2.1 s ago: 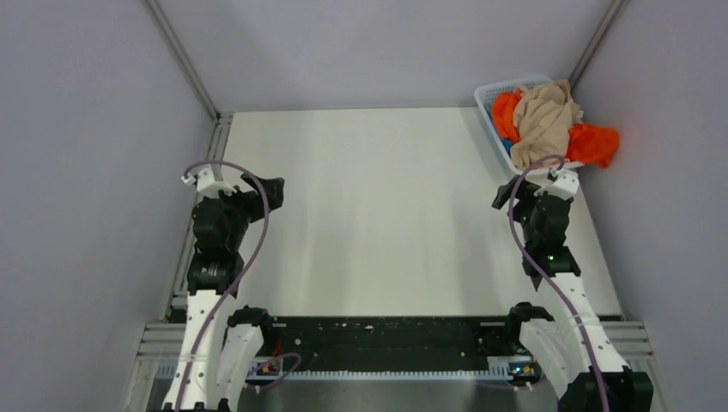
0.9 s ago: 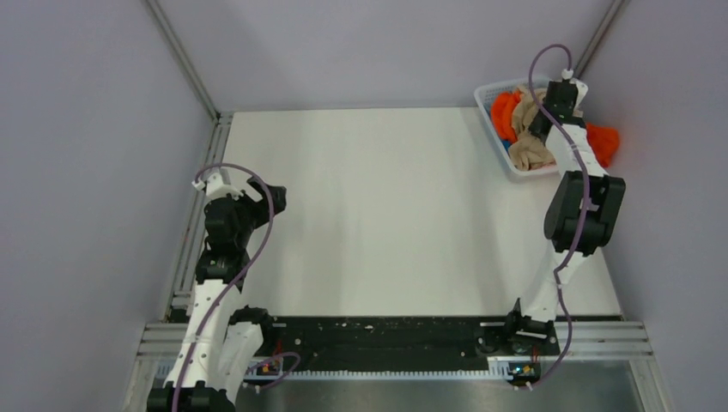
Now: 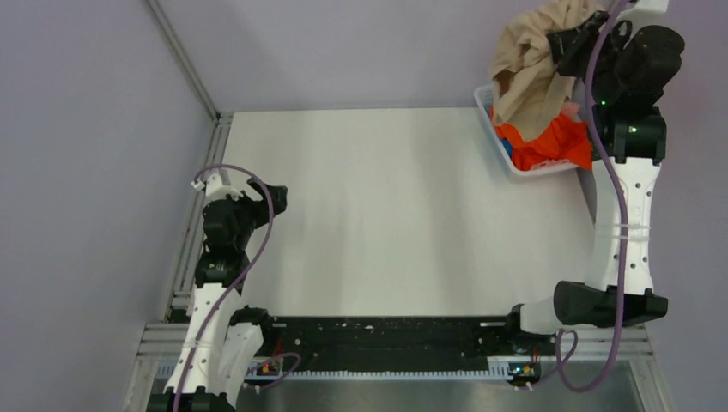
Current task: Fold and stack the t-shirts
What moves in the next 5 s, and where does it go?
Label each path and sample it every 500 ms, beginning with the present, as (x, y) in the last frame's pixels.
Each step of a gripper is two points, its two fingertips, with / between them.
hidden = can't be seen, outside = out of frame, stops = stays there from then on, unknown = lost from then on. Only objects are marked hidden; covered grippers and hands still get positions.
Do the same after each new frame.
beige t-shirt: (539, 66) (392, 141) (388, 210) (389, 209) (389, 209) (389, 209) (387, 211) (378, 212) (384, 203) (399, 190) (396, 161)
robot's left gripper: (259, 201)/(284, 187) (261, 202)/(284, 187) (271, 215)/(292, 197) (309, 220)/(335, 208) (308, 230)/(336, 222) (303, 244)/(329, 236) (333, 224)/(333, 224) (305, 221)/(305, 221) (301, 223)/(301, 223) (257, 158)/(257, 158) (173, 146)/(173, 146)
robot's right gripper: (550, 33)/(551, 33) (416, 104)/(417, 103) (432, 190)/(463, 187) (471, 206)/(506, 213) (472, 206)/(506, 215) (469, 209)/(502, 218) (463, 213)/(495, 219) (407, 244)/(435, 238) (429, 230)/(430, 230) (496, 134)/(497, 134) (586, 73)/(587, 73)

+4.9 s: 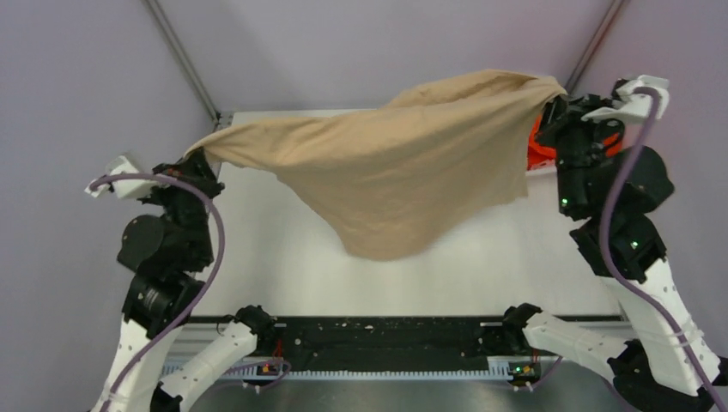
beige t-shirt: (392, 159) (404, 175) (404, 228) (379, 218) (369, 211) (373, 214) (390, 215) (404, 213) (407, 213) (397, 217) (392, 223)
robot's left gripper: (197, 146)/(197, 146) (131, 149)/(131, 149) (256, 131)/(256, 131) (266, 178)/(294, 165) (294, 184)/(321, 172) (314, 224)/(339, 209) (406, 253)/(433, 244) (376, 228)/(407, 223) (347, 200)/(376, 193) (342, 216)/(370, 209) (335, 253)/(361, 242)
robot's right gripper: (555, 87)/(556, 87) (647, 68)/(648, 68) (502, 91)/(502, 91) (441, 140)/(472, 140) (426, 174)/(458, 177) (407, 210)/(436, 214) (374, 169)/(400, 169) (432, 146)/(462, 150) (440, 217)/(469, 224) (442, 209)/(471, 216) (443, 202)/(474, 208)

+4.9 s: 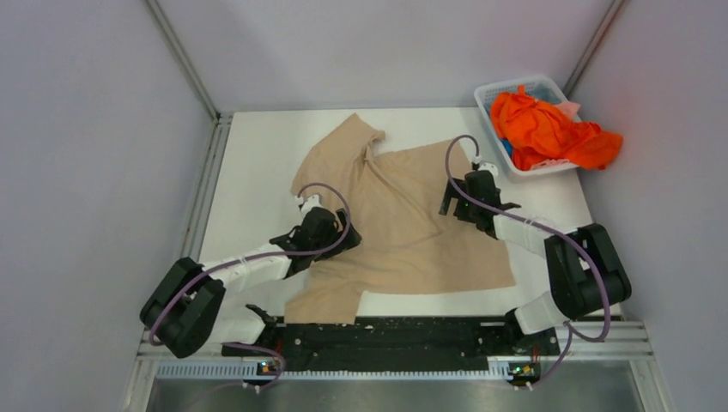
robot's left gripper: (333, 250)/(360, 239) (320, 228)/(350, 217) (318, 187)/(343, 174) (311, 171)/(329, 151) (304, 166)/(320, 144) (293, 172)/(310, 151) (297, 193)/(322, 176) (288, 243)/(312, 224) (296, 235)/(318, 216) (301, 230)/(323, 210) (301, 225)/(323, 205)
robot's right gripper: (442, 206)/(472, 212) (447, 179)/(478, 185) (422, 168)/(450, 172) (436, 150)/(461, 160) (441, 144)/(464, 157) (444, 148)/(467, 161) (419, 175)/(449, 179) (407, 212)/(436, 213) (410, 205)/(438, 209) stops

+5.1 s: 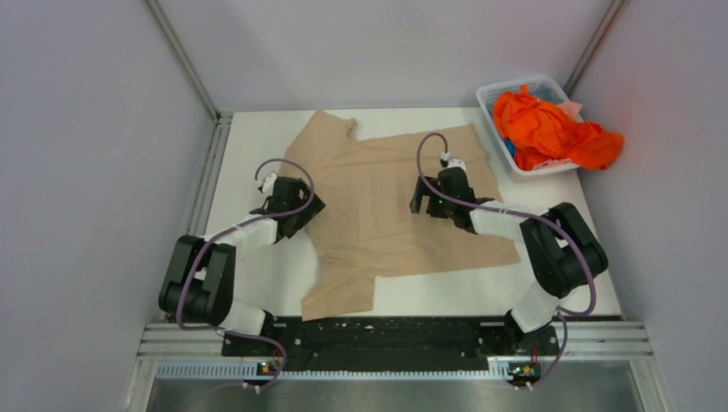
beige t-shirt: (392, 208) (399, 206) (400, 206) (401, 206) (403, 206) (414, 208) (420, 208) (419, 212) (420, 213) (423, 208) (423, 207)
robot's left gripper: (299, 225)/(321, 205) (292, 229)/(314, 209) (295, 241)/(308, 232) (313, 229)/(321, 224) (329, 226)/(329, 226) (367, 208)/(367, 208) (401, 219)/(408, 218) (349, 229)/(376, 231) (366, 244)/(366, 244) (413, 249)/(425, 251) (404, 263)/(435, 275)
robot's right gripper: (413, 204)/(441, 208) (423, 201)/(451, 206) (423, 201)/(451, 206) (424, 201)/(452, 207) (424, 202)/(452, 207) (425, 203)/(453, 208) (425, 203)/(454, 209) (427, 205)/(455, 210) (427, 206)/(456, 211) stops

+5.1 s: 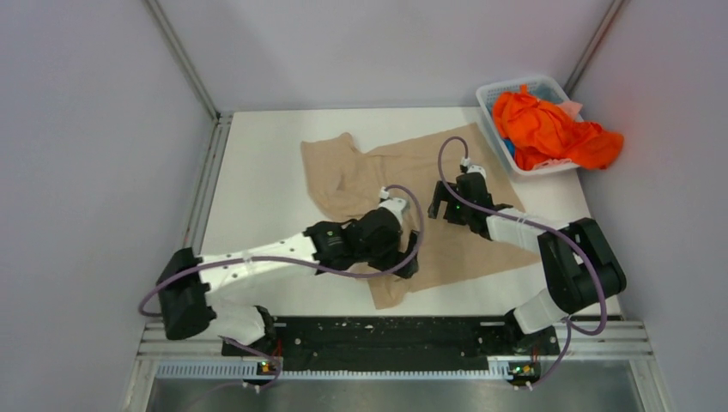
beige t-shirt: (423, 207) (423, 207) (422, 208) (416, 215) (414, 218) (414, 219) (414, 219) (406, 207) (398, 197) stops
robot's left gripper: (385, 256)/(416, 267) (349, 270)/(377, 277) (370, 268)/(370, 268) (321, 309)/(321, 309) (327, 337)/(335, 334) (300, 258)/(327, 238) (309, 199)/(319, 189) (312, 161)/(312, 161) (283, 153)/(304, 137) (318, 201)/(341, 185) (313, 222)/(335, 203)
robot's right gripper: (430, 210)/(459, 216) (430, 210)/(459, 216) (430, 210)/(459, 216) (431, 212)/(460, 218) (432, 212)/(461, 218) (432, 212)/(462, 217) (432, 212)/(462, 217) (431, 207)/(461, 211) (425, 191)/(454, 193) (444, 202)/(475, 209) (451, 205)/(483, 214)

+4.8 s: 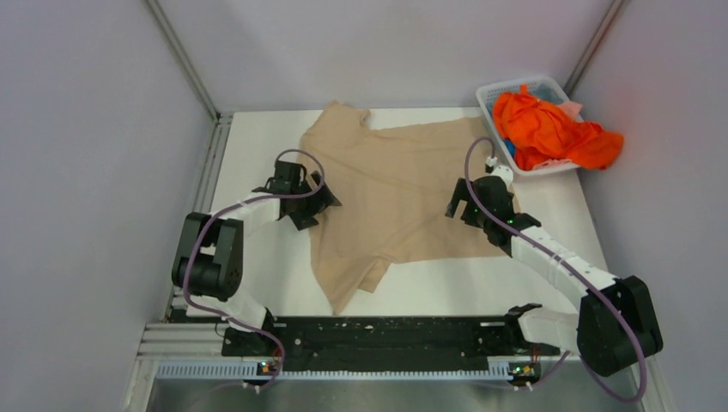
robot's left gripper: (318, 222)/(340, 204) (291, 218)/(314, 200) (292, 213)/(315, 195) (292, 213)/(315, 195) (292, 213)/(315, 196) (292, 213)/(315, 195) (290, 212)/(314, 195) (289, 211)/(313, 194) (311, 224)/(341, 213) (316, 303)/(342, 302) (321, 305)/(333, 304)
robot's right gripper: (450, 205)/(482, 214) (423, 223)/(454, 221) (339, 282)/(350, 260) (336, 288)/(345, 268) (345, 293)/(354, 273) (337, 295)/(345, 276) (356, 307)/(366, 290) (365, 296)/(385, 273) (449, 213)/(479, 224) (466, 226)/(495, 242) (472, 226)/(502, 243)

